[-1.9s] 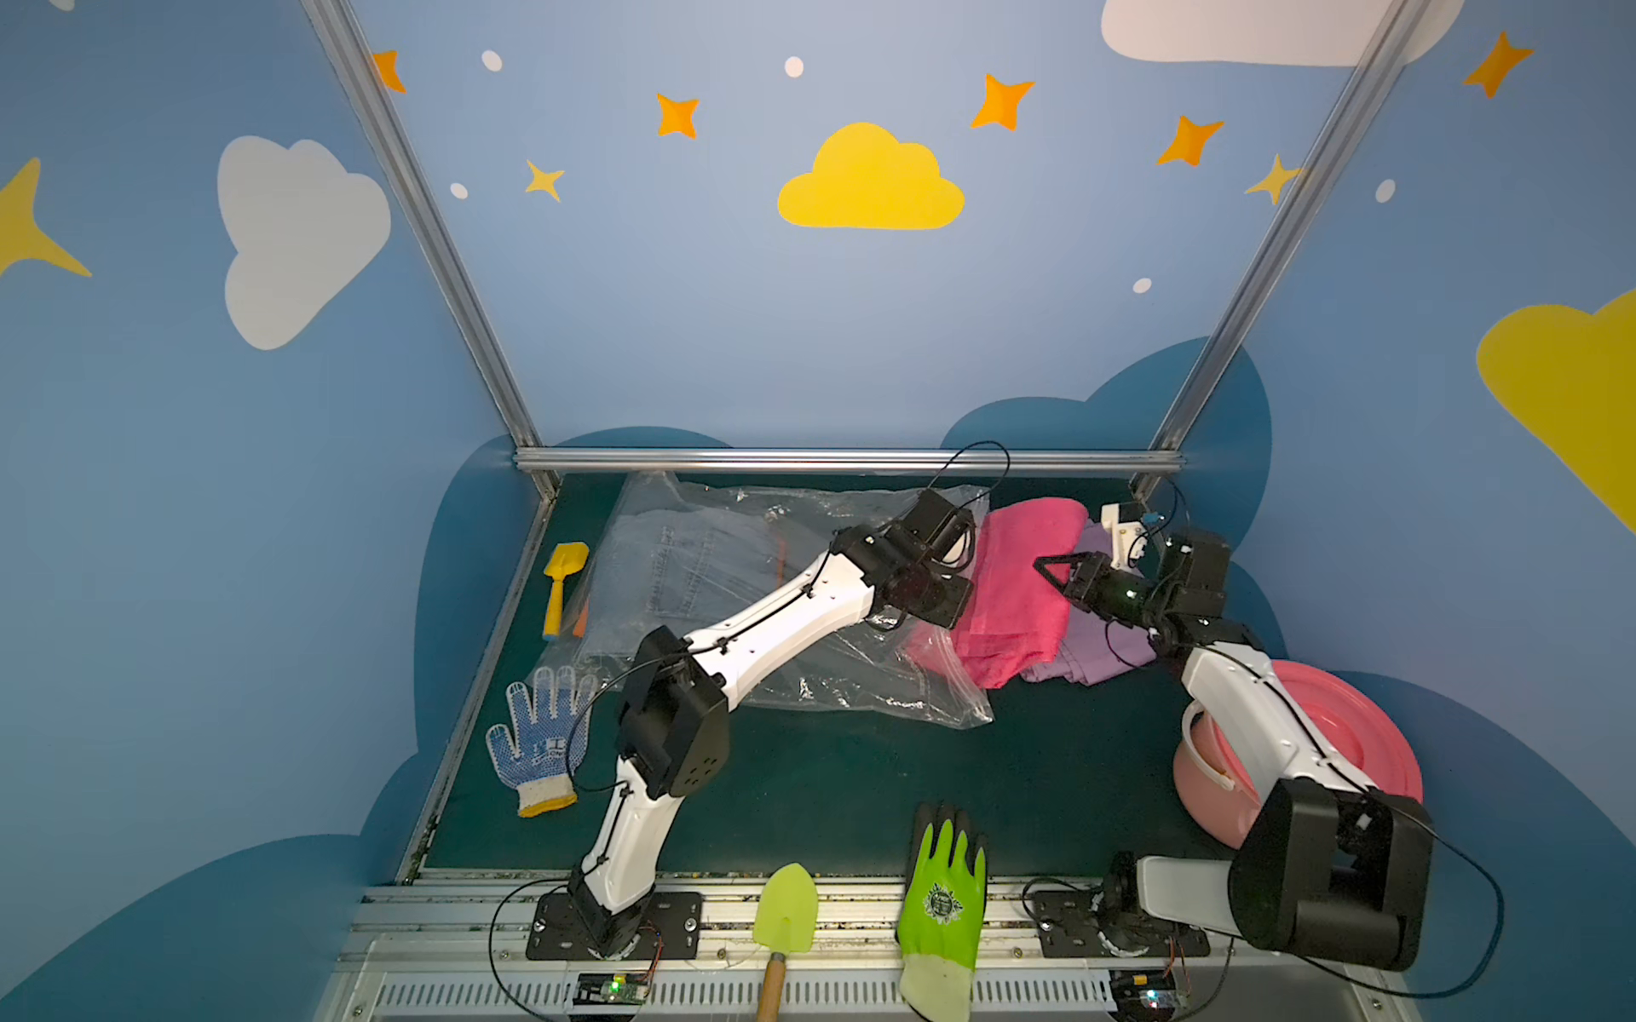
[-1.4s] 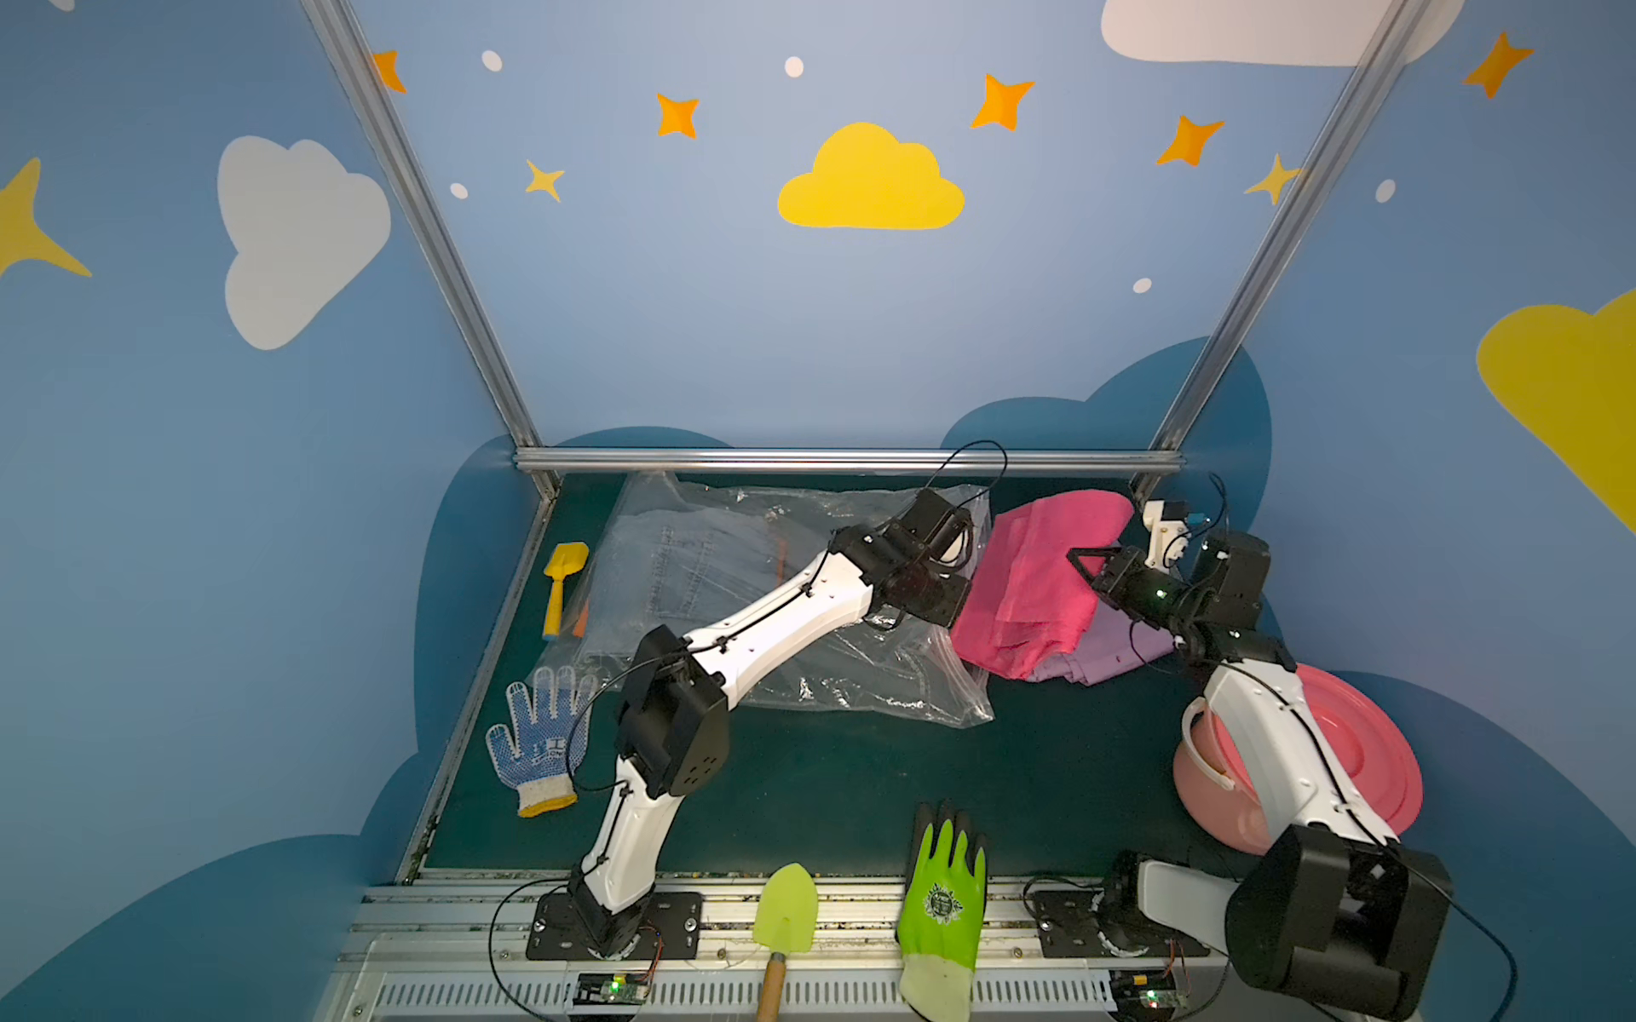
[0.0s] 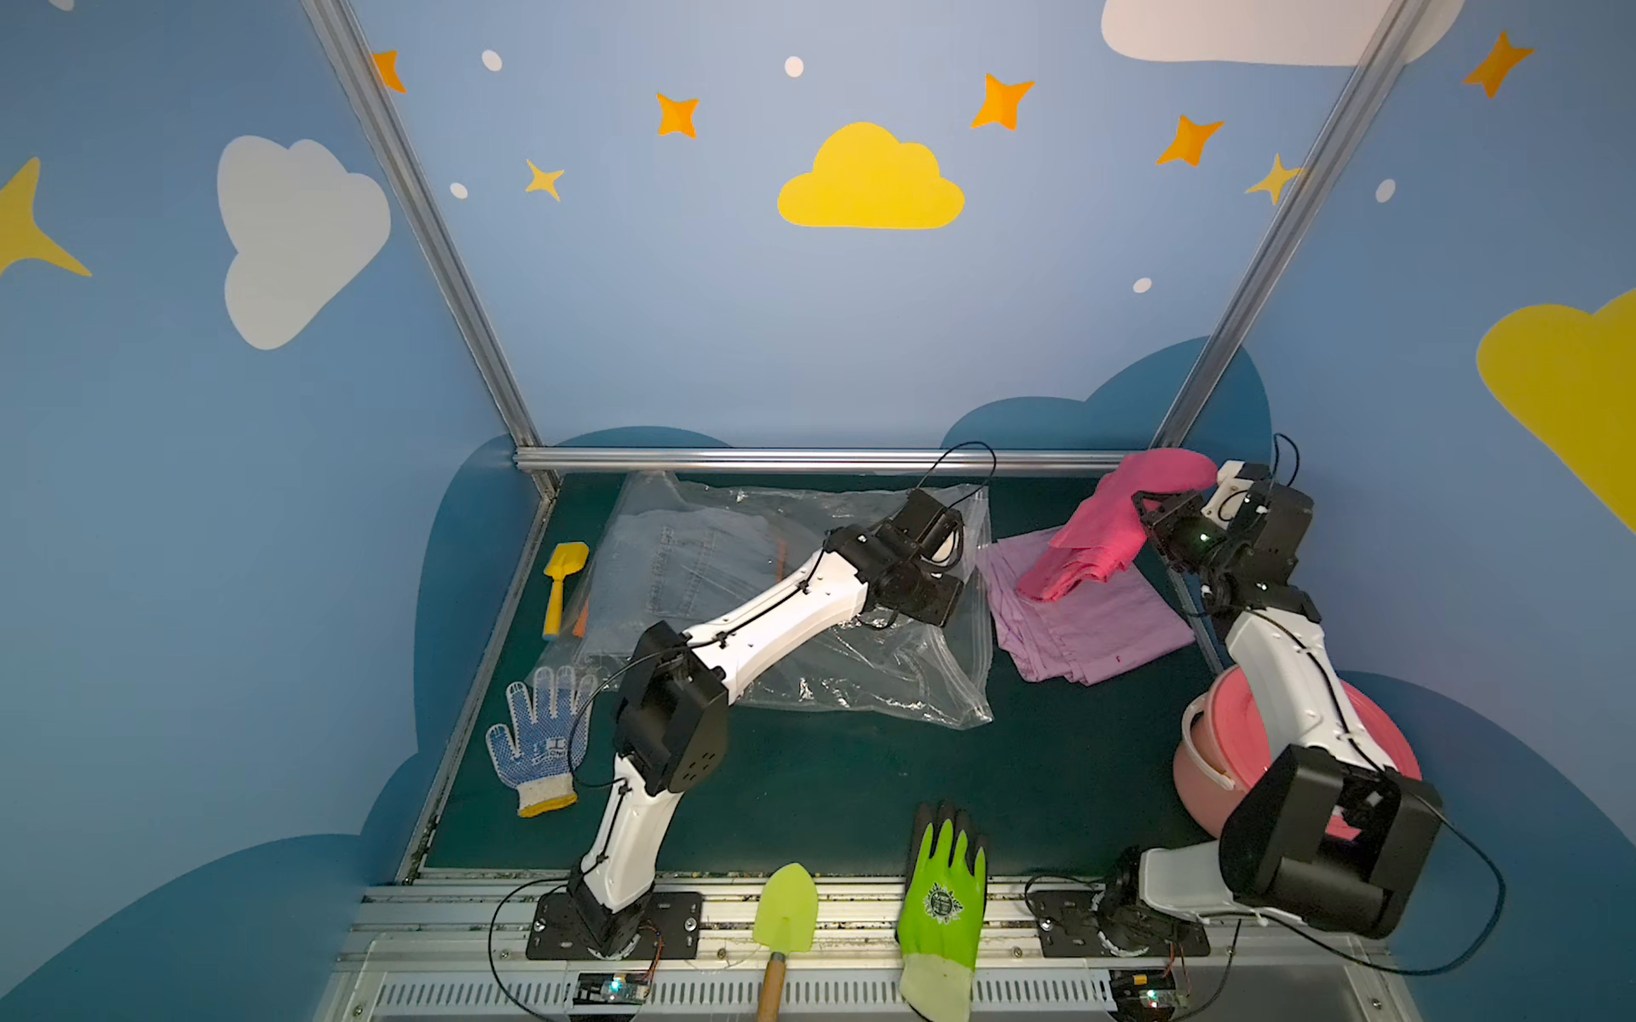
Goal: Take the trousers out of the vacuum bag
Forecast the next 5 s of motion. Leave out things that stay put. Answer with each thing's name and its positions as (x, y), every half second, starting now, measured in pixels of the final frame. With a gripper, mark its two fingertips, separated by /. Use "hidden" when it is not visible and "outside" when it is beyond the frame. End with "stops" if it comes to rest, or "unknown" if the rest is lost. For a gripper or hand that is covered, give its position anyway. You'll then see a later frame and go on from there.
pink trousers: (1107, 521) (1117, 496) (1094, 473) (1074, 473) (1067, 485) (1068, 511) (1073, 529) (1071, 551) (1068, 567) (1069, 584) (1072, 596)
robot's right gripper: (1137, 494)/(1140, 500) (1134, 468)/(1136, 474) (1114, 446)/(1116, 451) (1089, 444)/(1091, 449) (1087, 438)/(1088, 444) (1086, 488)/(1087, 494) (1090, 501)/(1093, 508) (1090, 537)/(1093, 543) (1088, 560)/(1091, 566) (1093, 588)/(1096, 595) (1097, 612)/(1099, 618)

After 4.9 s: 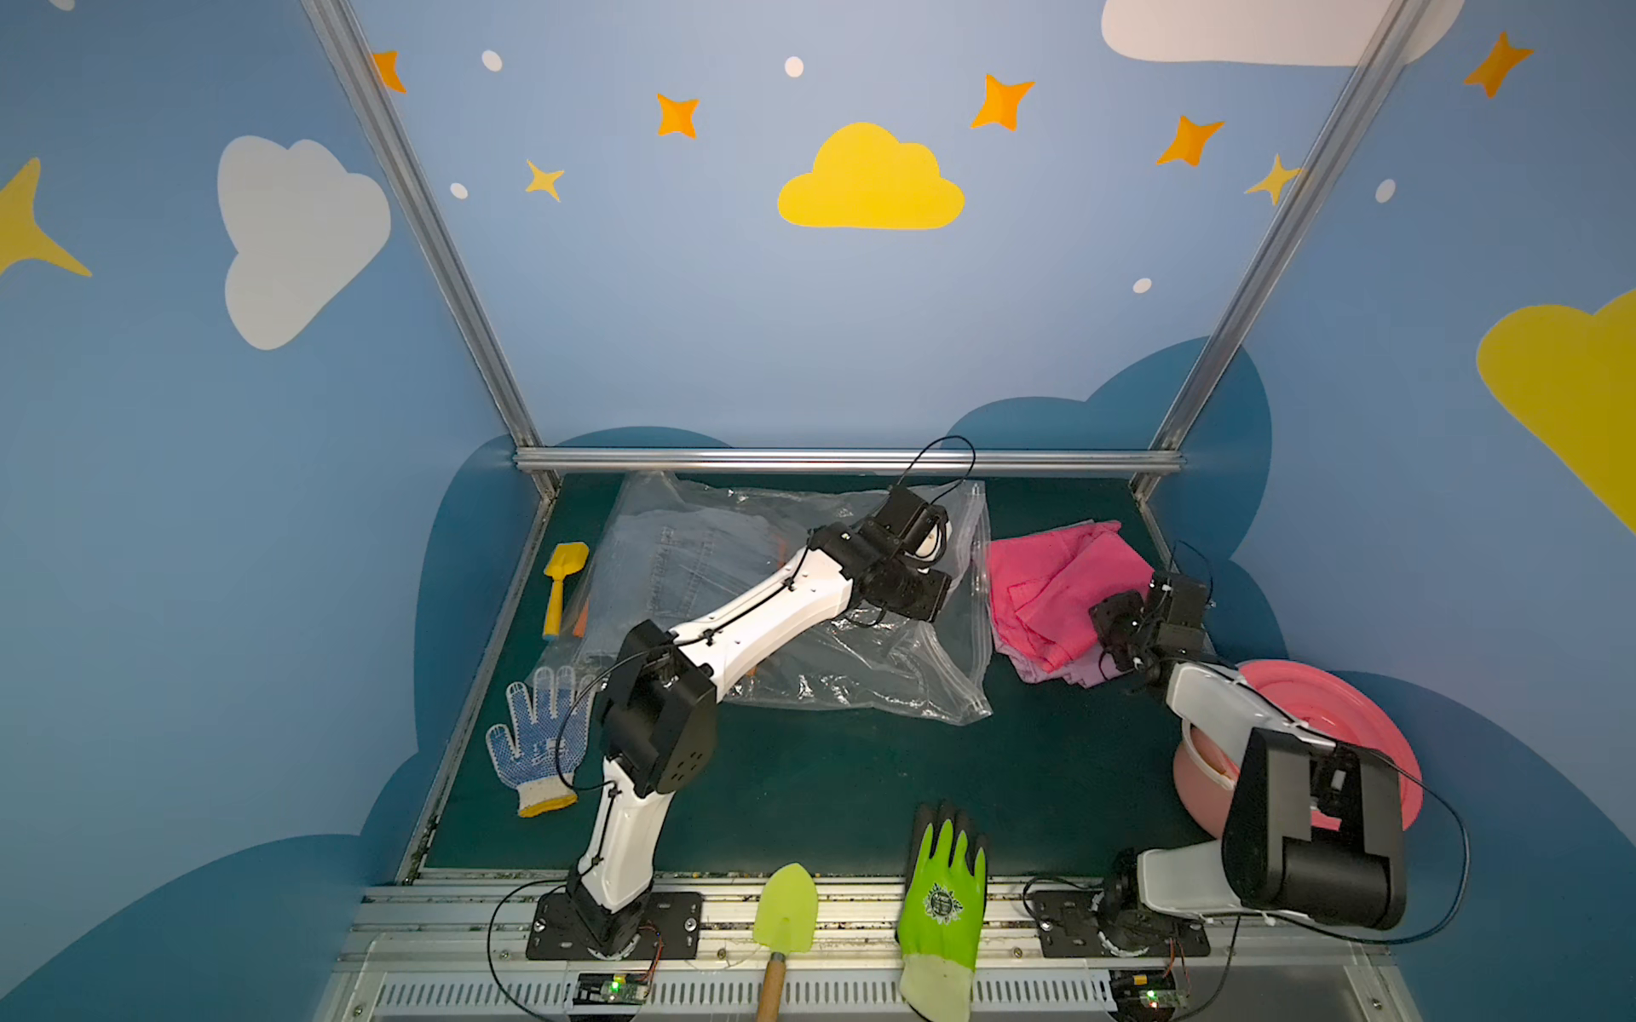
robot's left gripper: (933, 603)/(935, 603) (933, 602)/(935, 603) (934, 601)/(936, 601) (934, 601)/(935, 601) (935, 600)/(936, 600) (937, 597)/(938, 597) (937, 577)/(939, 577) (931, 557)/(933, 558) (929, 544)/(931, 545) (928, 545)/(929, 546) (919, 564)/(921, 565)
robot's right gripper: (1096, 609)/(1099, 616) (1101, 631)/(1104, 637) (1102, 637)/(1109, 658) (1101, 622)/(1119, 676) (1124, 595)/(1145, 652) (1086, 582)/(1108, 628) (1065, 605)/(1088, 648) (1057, 604)/(1079, 646) (1014, 586)/(1036, 621) (962, 612)/(977, 637) (949, 583)/(951, 586)

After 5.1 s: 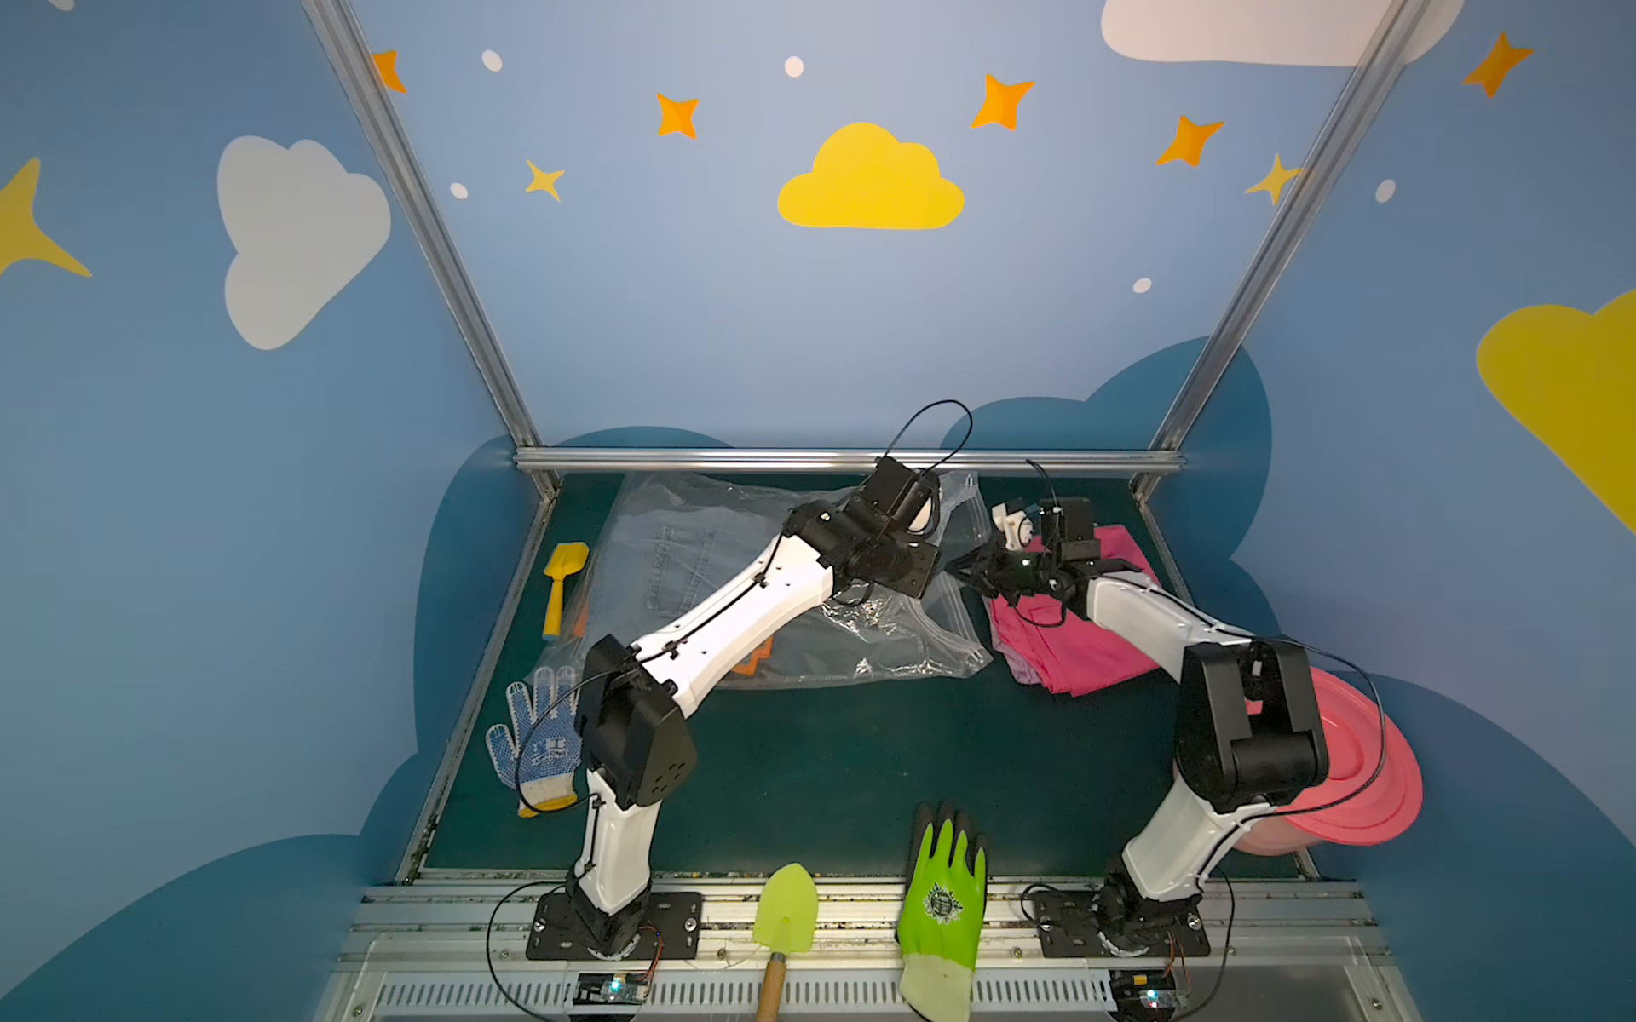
robot's left gripper: (917, 567)/(919, 568) (916, 565)/(918, 566) (920, 572)/(921, 573) (933, 587)/(934, 587) (939, 587)/(940, 588) (944, 591)/(946, 592) (943, 585)/(944, 586) (947, 579)/(948, 579) stops
robot's right gripper: (946, 567)/(948, 570) (954, 567)/(964, 574) (968, 583)/(984, 597) (928, 577)/(942, 591) (893, 610)/(908, 623) (861, 600)/(875, 612) (851, 591)/(863, 605) (831, 608)/(842, 622) (802, 607)/(813, 620) (789, 622)/(801, 634) (775, 605)/(788, 618)

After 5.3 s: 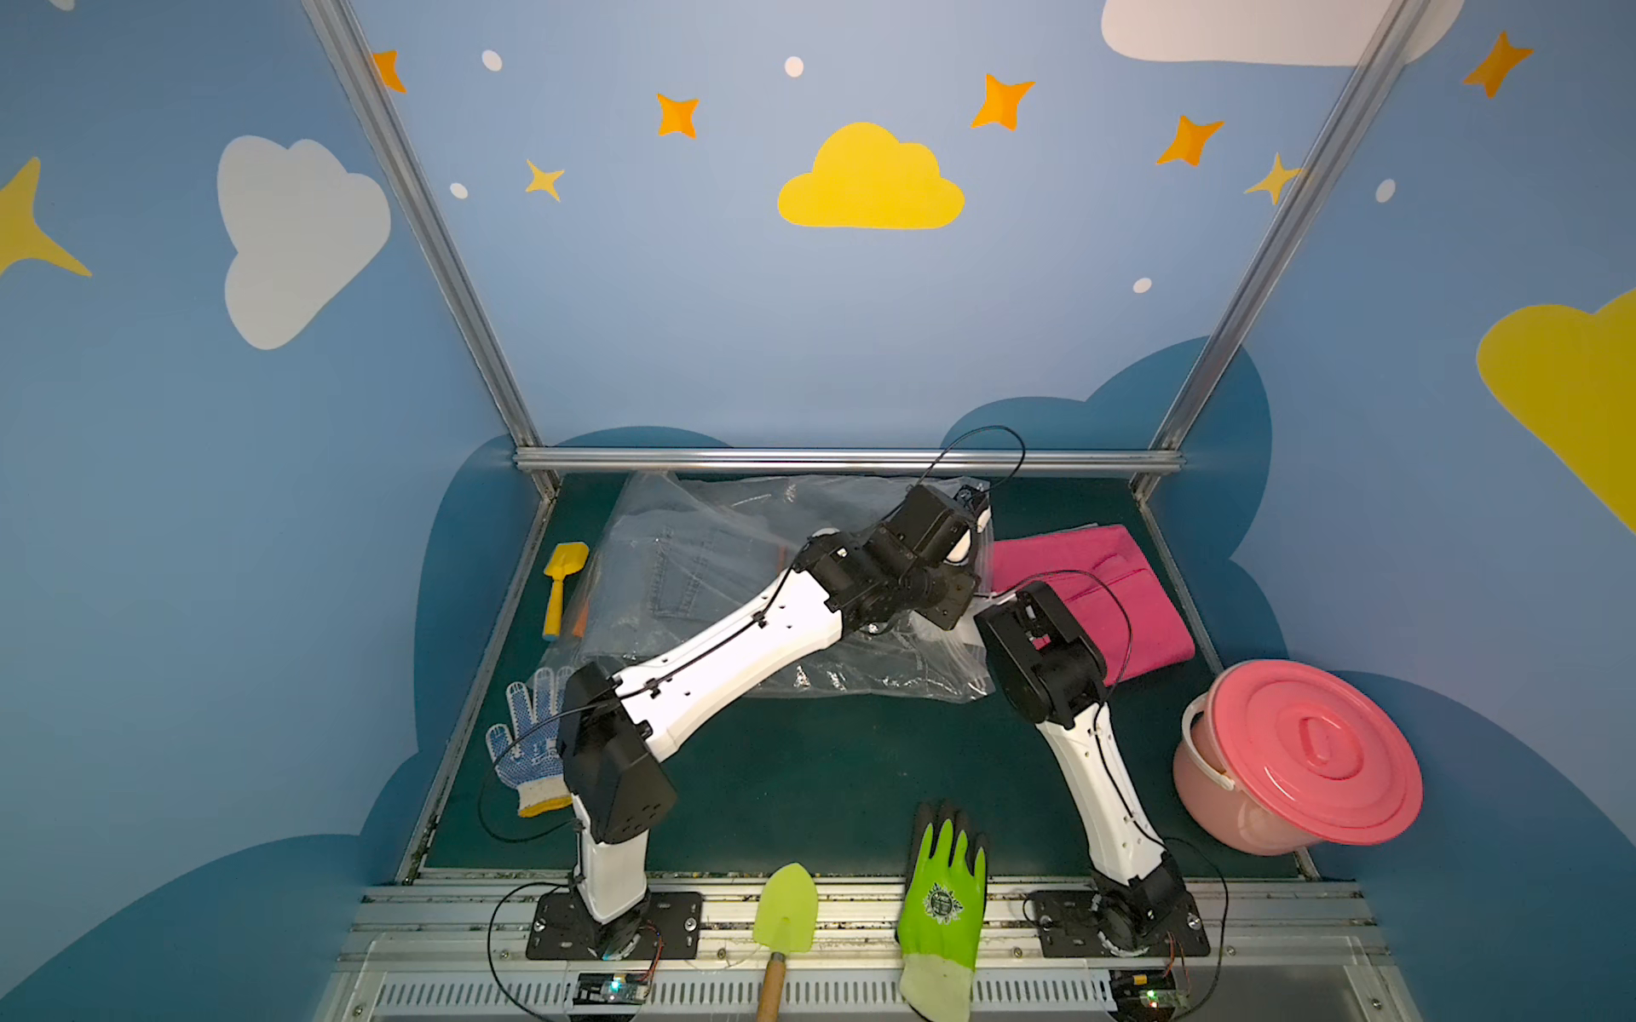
grey-blue trousers: (685, 583) (685, 583) (688, 583) (704, 584) (726, 586) (755, 589) (782, 592) (809, 594) (836, 597) (854, 599) (860, 602)
orange trousers: (683, 598) (683, 598) (683, 598) (698, 599) (720, 602) (747, 604) (774, 607) (802, 610) (828, 611) (846, 612) (853, 615)
robot's right gripper: (771, 604)/(783, 617) (757, 599)/(767, 609) (761, 606)/(762, 607) (773, 609)/(773, 610) (802, 610)/(803, 611) (831, 611)/(832, 612) (858, 606)/(858, 607) (886, 608)/(886, 609) (915, 606)/(915, 607) (941, 605)/(942, 606) (941, 594)/(952, 612)

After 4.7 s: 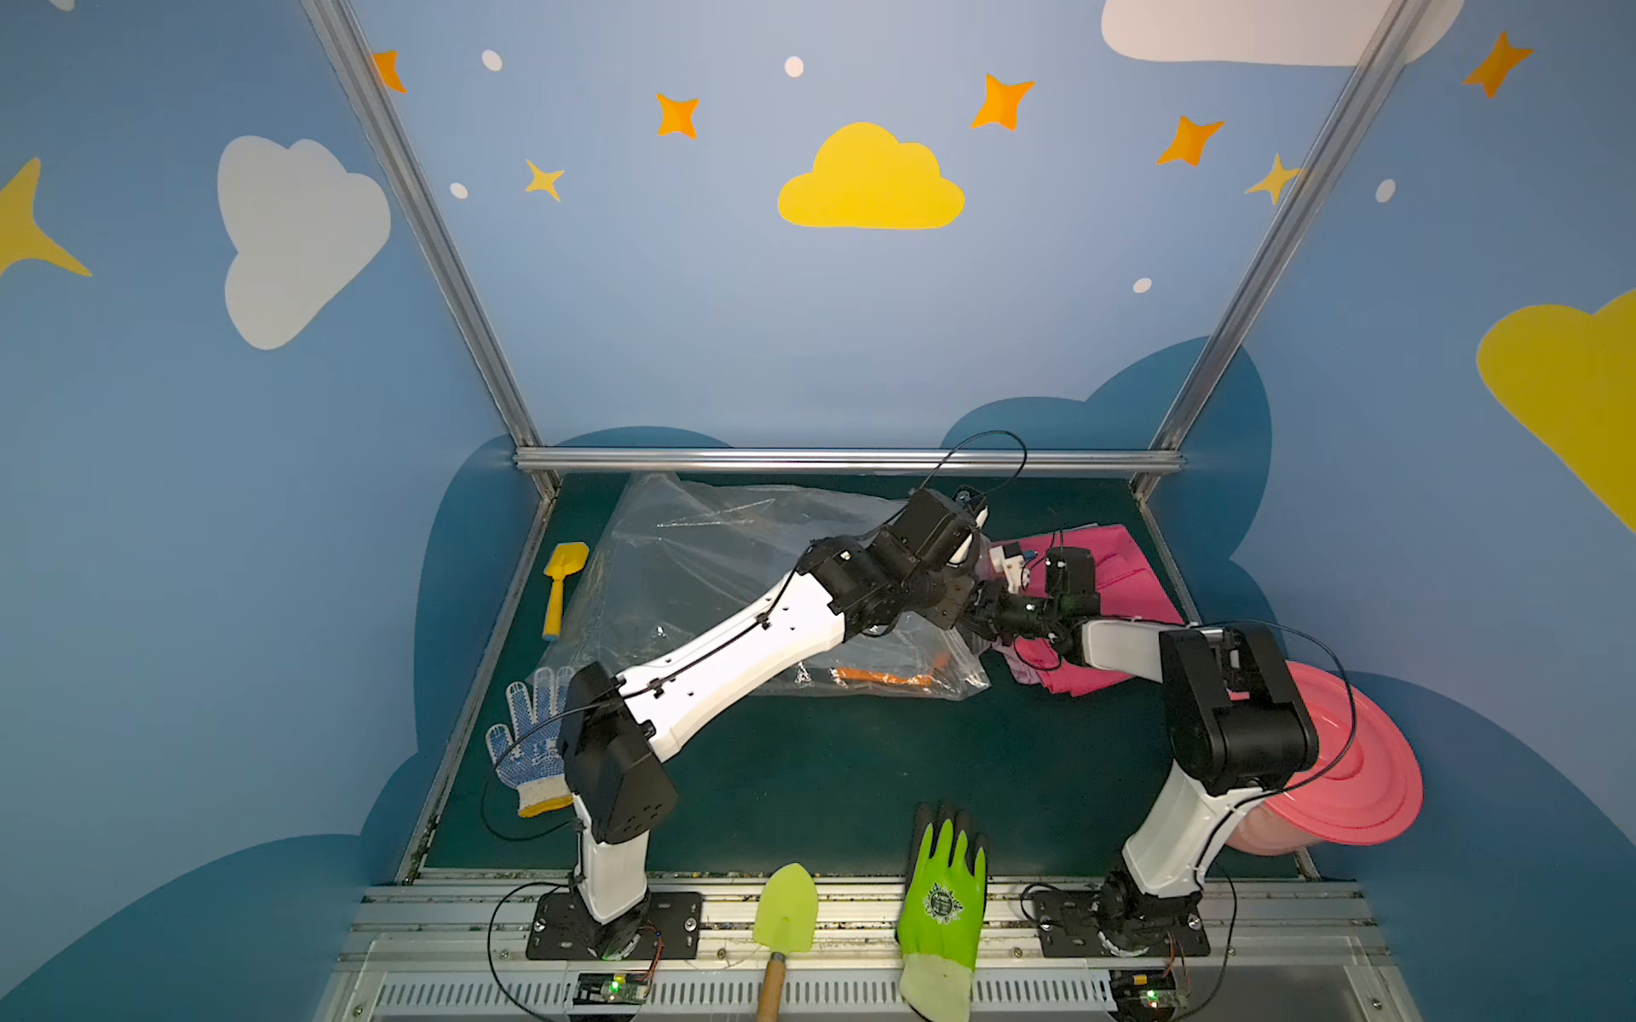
robot's left gripper: (952, 582)/(953, 583) (959, 593)/(960, 594) (968, 605)/(969, 606) stops
robot's right gripper: (942, 600)/(947, 610) (942, 590)/(956, 610) (936, 596)/(950, 614) (927, 599)/(937, 613) (922, 601)/(935, 617) (920, 606)/(935, 622) (914, 609)/(924, 620) (912, 595)/(917, 600) (909, 603)/(922, 619) (906, 610)/(922, 627) (889, 611)/(902, 625)

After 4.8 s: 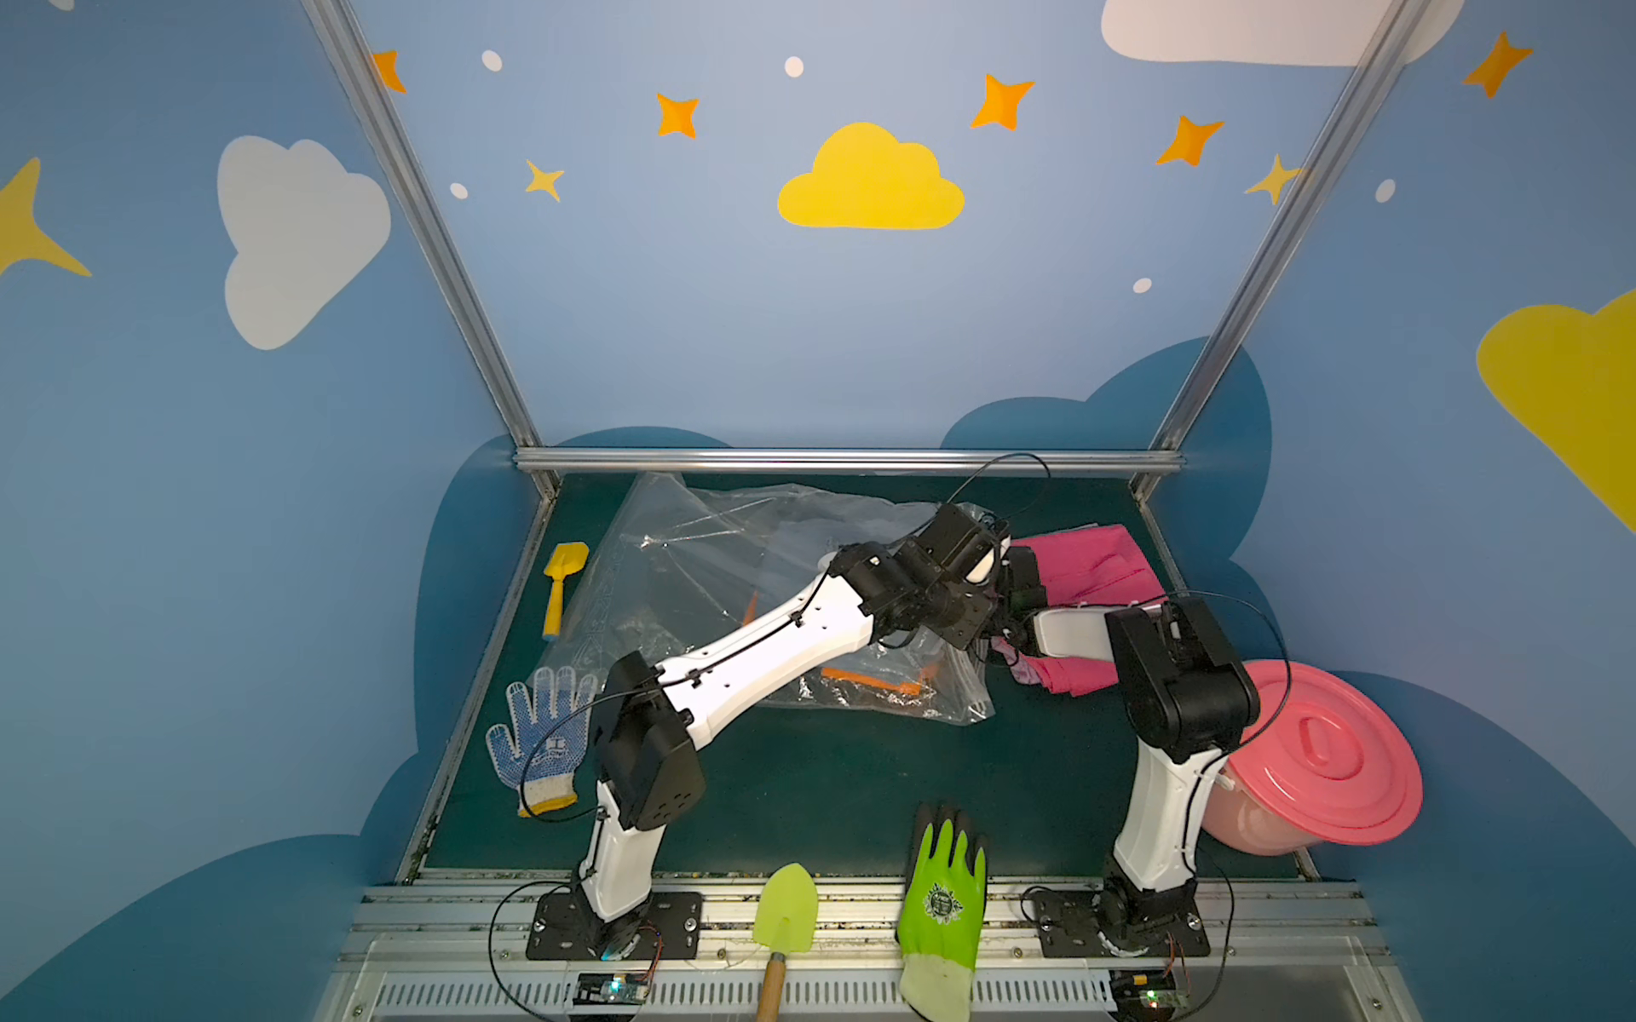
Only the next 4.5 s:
grey-blue trousers: (846, 603) (841, 603) (838, 603) (838, 603) (842, 603) (864, 603) (888, 603) (914, 603) (944, 603) (984, 603)
orange trousers: (838, 616) (833, 616) (831, 616) (831, 616) (833, 616) (846, 618) (860, 620) (872, 621) stops
robot's right gripper: (893, 610)/(909, 626) (890, 615)/(894, 621) (887, 602)/(893, 611) (877, 609)/(885, 620) (881, 610)/(884, 614) (895, 602)/(898, 607) (914, 599)/(917, 603) (936, 596)/(939, 600) (968, 592)/(971, 596) (1014, 584)/(1017, 588)

